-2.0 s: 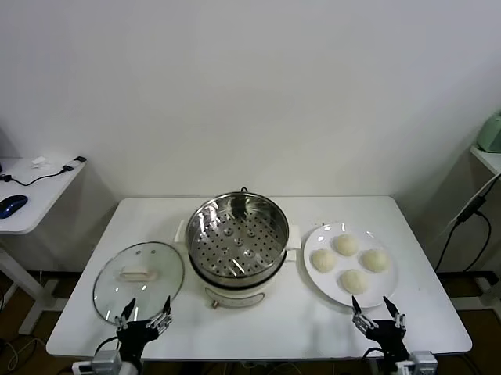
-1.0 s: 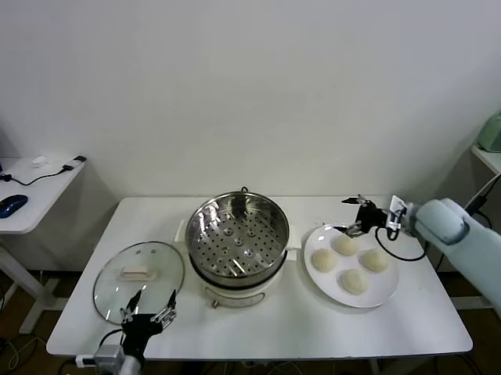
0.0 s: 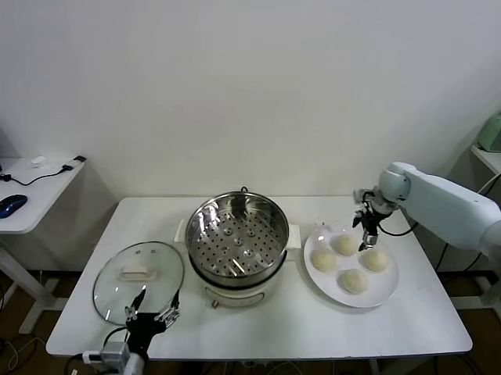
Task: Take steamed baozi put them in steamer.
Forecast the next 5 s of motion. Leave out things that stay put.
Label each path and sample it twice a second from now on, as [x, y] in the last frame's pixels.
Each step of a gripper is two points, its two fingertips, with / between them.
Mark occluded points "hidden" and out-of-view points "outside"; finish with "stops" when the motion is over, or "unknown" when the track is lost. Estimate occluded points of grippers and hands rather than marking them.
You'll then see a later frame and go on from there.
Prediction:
white baozi: [346, 245] [344, 245] [342, 241] [323, 198] [258, 203] [247, 216] [240, 221] stops
robot's right gripper: [354, 230]/[358, 253] [349, 234]/[351, 257] [345, 227]/[347, 245] [305, 180]/[314, 199] [245, 203]/[267, 214] [236, 211]/[257, 217] [228, 216]/[253, 223] [239, 198]/[267, 209] [321, 202]/[338, 227] [334, 235]/[341, 261] [329, 246]/[333, 271]

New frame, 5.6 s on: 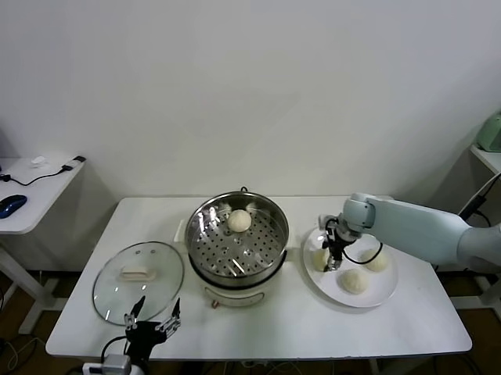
white baozi: [323, 260] [327, 239] [287, 195] [228, 217] [214, 236] [211, 241] stops
white baozi: [354, 281] [354, 281] [354, 281] [354, 281] [354, 281] [354, 281] [354, 281] [354, 281] [354, 281] [354, 281] [350, 261]
robot's right gripper: [325, 252]/[327, 272] [329, 221]/[332, 241] [273, 190]/[274, 213] [226, 214]/[227, 238] [218, 230]/[218, 253] [220, 221]/[221, 250] [278, 199]/[285, 227] [350, 237]/[359, 265] [359, 262]/[366, 290] [358, 269]/[362, 296] [358, 265]/[361, 286]

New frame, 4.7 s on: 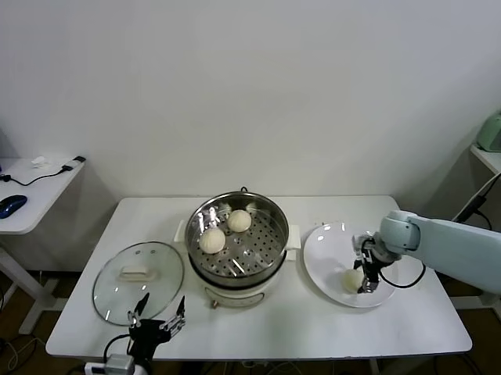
white baozi: [354, 281] [348, 248] [302, 215] [257, 233] [239, 263] [235, 264] stops
robot's right gripper: [357, 270]/[360, 293] [354, 244]/[358, 265] [290, 185]/[304, 206] [240, 234]/[264, 244] [227, 263]/[251, 269] [219, 253]/[250, 260] [272, 196]/[297, 216] [358, 210]/[370, 237] [380, 239]/[389, 264] [373, 246]/[380, 270] [375, 248]/[382, 271]

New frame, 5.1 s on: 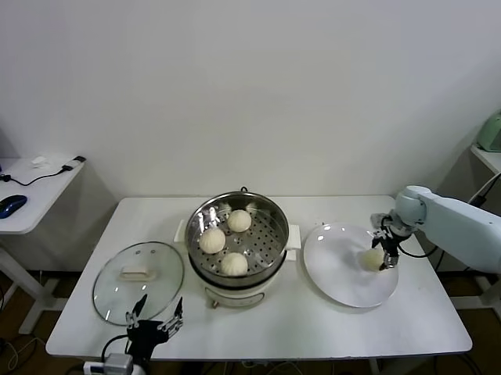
white baozi: [374, 260] [354, 233] [334, 206] [307, 213] [278, 228] [261, 237] stops
robot's left gripper: [147, 295]/[181, 297] [147, 294]/[182, 296] [148, 290]/[182, 292] [150, 286]/[184, 288] [149, 286]/[183, 289] [150, 287]/[184, 290] [148, 287]/[182, 289] [139, 271]/[174, 272] [129, 266]/[165, 266] [115, 262]/[152, 262] [92, 258]/[126, 268]
robot's right gripper: [376, 248]/[382, 271] [374, 247]/[378, 261] [338, 198]/[343, 213] [270, 197]/[273, 214] [263, 224]/[266, 240] [263, 227]/[266, 247] [259, 205]/[262, 233] [273, 140]/[259, 165] [336, 156]/[312, 171] [374, 224]/[346, 230] [379, 269]/[350, 271]

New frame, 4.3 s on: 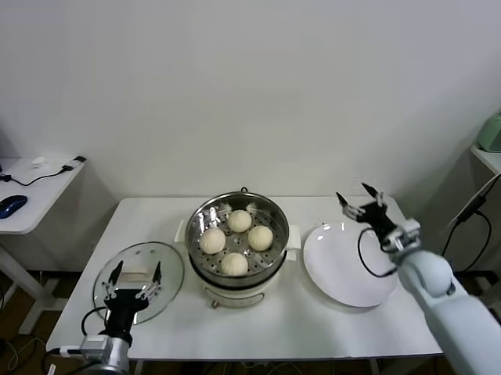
glass lid with white handle: [139, 283] [139, 283] [139, 283] [139, 283] [139, 283] [139, 283] [139, 283] [128, 276] [121, 255] [159, 236] [224, 231]
robot's left gripper: [122, 262]/[158, 262] [96, 258]/[135, 262] [108, 266]/[128, 280] [120, 266]/[132, 282] [126, 259]/[136, 275] [127, 256]/[134, 269] [130, 265]/[131, 268] [119, 257]/[120, 258] [103, 230]/[105, 232] [149, 212]/[150, 214] [212, 205]/[212, 207]
robot's right gripper: [366, 194]/[339, 202] [378, 257]/[350, 260] [379, 277]/[350, 278] [383, 282]/[354, 282] [384, 284]/[354, 284] [383, 284]/[353, 284] [381, 280]/[350, 281] [382, 278]/[351, 279] [380, 278]/[349, 279] [377, 279]/[346, 282] [382, 286]/[351, 287]

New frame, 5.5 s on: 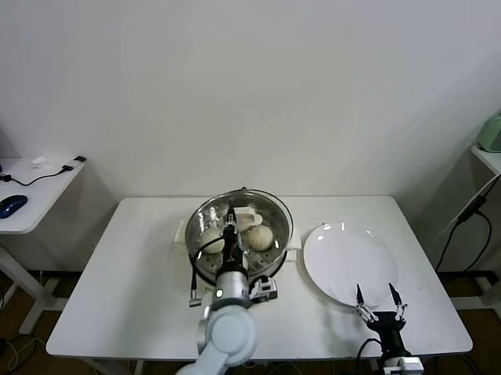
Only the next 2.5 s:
robot's left gripper: [231, 207]/[232, 209] [230, 210]/[231, 212] [232, 211]/[232, 213] [228, 206]/[232, 220] [198, 195]/[221, 216] [131, 228]/[166, 237]
robot's right gripper: [388, 286]/[356, 286] [391, 283]/[359, 283] [390, 282]/[358, 282] [386, 281]/[354, 282] [382, 279]/[350, 280] [380, 278]/[349, 279]

